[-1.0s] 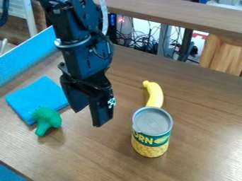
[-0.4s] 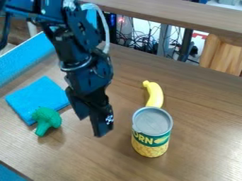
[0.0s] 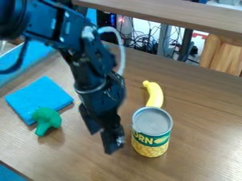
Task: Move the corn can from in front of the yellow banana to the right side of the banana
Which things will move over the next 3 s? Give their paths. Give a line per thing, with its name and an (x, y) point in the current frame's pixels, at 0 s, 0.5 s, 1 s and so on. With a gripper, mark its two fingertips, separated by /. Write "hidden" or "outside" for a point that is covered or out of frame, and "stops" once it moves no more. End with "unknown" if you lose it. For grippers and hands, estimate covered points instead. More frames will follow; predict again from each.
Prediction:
yellow and green corn can: (152, 132) (152, 132) (158, 124) (183, 111) (196, 102) (204, 99) (212, 96)
black robot gripper: (92, 134)/(109, 153) (110, 139)/(128, 160) (129, 127)/(149, 145) (156, 115)/(179, 130) (168, 104)/(192, 118) (170, 90)/(195, 103) (171, 77)/(198, 88)

